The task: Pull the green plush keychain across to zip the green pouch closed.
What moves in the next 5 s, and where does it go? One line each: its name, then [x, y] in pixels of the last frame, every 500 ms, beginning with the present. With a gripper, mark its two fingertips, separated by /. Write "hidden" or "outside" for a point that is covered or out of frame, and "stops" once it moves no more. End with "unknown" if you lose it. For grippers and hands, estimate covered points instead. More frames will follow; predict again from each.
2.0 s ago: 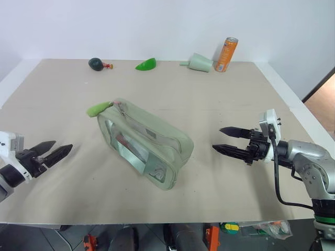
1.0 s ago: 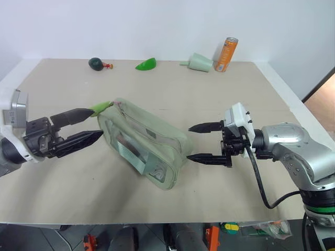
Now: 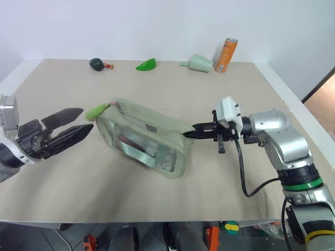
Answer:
green plush ring keychain: [96, 112] [96, 116] [96, 120] [96, 121] [97, 120] [98, 120] [98, 119] [97, 118] [98, 116] [96, 119] [96, 121]
left gripper: [84, 109]/[94, 125] [82, 110]/[92, 125] [80, 112]/[89, 125] [81, 112]/[90, 124] [81, 111]/[90, 123] [82, 110]/[91, 122] [82, 111]/[91, 123] [82, 113]/[91, 124] [82, 114]/[91, 126] [81, 115]/[89, 127] [89, 114]/[97, 132]
right gripper: [185, 131]/[183, 134] [186, 126]/[185, 130] [187, 121]/[187, 125] [188, 120]/[188, 124] [188, 119]/[188, 124] [189, 119]/[189, 123] [189, 119]/[189, 123] [187, 118]/[187, 122] [188, 116]/[188, 120] [188, 117]/[188, 121] [185, 113]/[187, 129]

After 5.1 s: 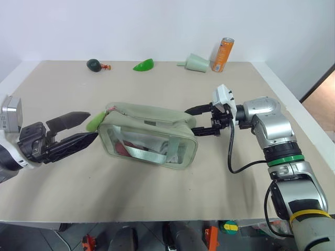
green zippered pouch: [148, 135] [149, 135] [146, 135] [146, 135] [146, 135] [152, 141] [151, 141] stops
green plush ring keychain: [96, 121] [97, 121] [93, 122] [93, 122] [93, 122] [100, 141] [99, 142] [99, 143] [98, 142] [93, 134] [111, 115]
left gripper: [91, 114]/[98, 133] [92, 112]/[100, 134] [93, 112]/[100, 132] [94, 111]/[102, 131] [94, 111]/[104, 130] [70, 109]/[82, 117] [79, 126]/[87, 133] [88, 127]/[97, 142] [98, 140]/[108, 154] [93, 133]/[96, 135] [111, 114]/[113, 117]
right gripper: [184, 112]/[187, 131] [203, 106]/[202, 125] [202, 132]/[206, 155] [194, 134]/[194, 150] [192, 136]/[188, 142] [200, 131]/[198, 136] [198, 130]/[196, 135] [197, 130]/[195, 134] [196, 129]/[194, 133] stops

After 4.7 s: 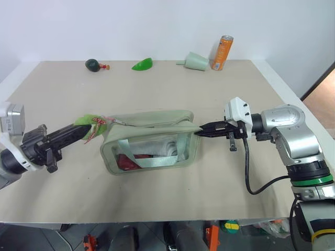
green plush ring keychain: [91, 127] [124, 108] [132, 118] [131, 121] [131, 122] [133, 122] [135, 122] [136, 123] [134, 124] [134, 126] [135, 128]
left gripper: [90, 124]/[92, 126] [125, 107]/[128, 110] [130, 111]/[138, 125] [101, 128]/[109, 142] [99, 141]/[106, 154] [106, 142]/[111, 150] [113, 143]/[116, 145] [115, 143]/[117, 145] stops
right gripper: [196, 129]/[194, 133] [195, 129]/[192, 133] [195, 129]/[192, 133] [194, 129]/[191, 133] [194, 127]/[191, 135] [195, 122]/[194, 138] [197, 117]/[196, 141] [185, 97]/[183, 127] [159, 92]/[163, 126] [139, 99]/[148, 134] [130, 105]/[141, 138]

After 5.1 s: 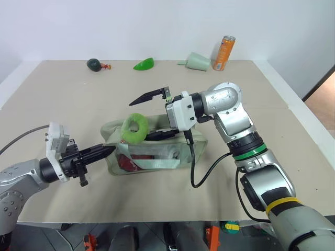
green plush ring keychain: [135, 128] [135, 128] [133, 125] [131, 122] [132, 121] [128, 119] [126, 120] [132, 119] [148, 118] [154, 123] [155, 124]
right gripper: [129, 105]/[140, 138] [130, 105]/[140, 137] [134, 110]/[139, 131] [136, 115]/[137, 126] [137, 116]/[139, 128] [132, 115]/[135, 127] [132, 121]/[133, 125] [139, 119]/[140, 123] [158, 112]/[160, 117] [156, 97]/[157, 108] [154, 97]/[157, 115]

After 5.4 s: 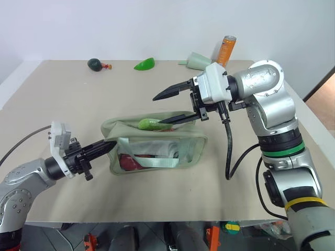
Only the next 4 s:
green plush ring keychain: [155, 124] [155, 125] [154, 127] [159, 120] [174, 103] [216, 98] [214, 130] [200, 149] [199, 150]
left gripper: [115, 140]/[117, 142] [115, 141]/[117, 142] [115, 141]/[117, 143] [115, 141]/[117, 142] [116, 141]/[119, 142] [119, 142]/[121, 143] [118, 140]/[120, 142] [115, 135]/[122, 140] [82, 132]/[93, 134]
right gripper: [152, 100]/[158, 122] [149, 107]/[155, 127] [151, 119]/[154, 127] [157, 113]/[158, 118] [175, 92]/[174, 98] [219, 88]/[219, 92] [216, 123]/[216, 126] [204, 127]/[201, 141] [225, 111]/[219, 129]

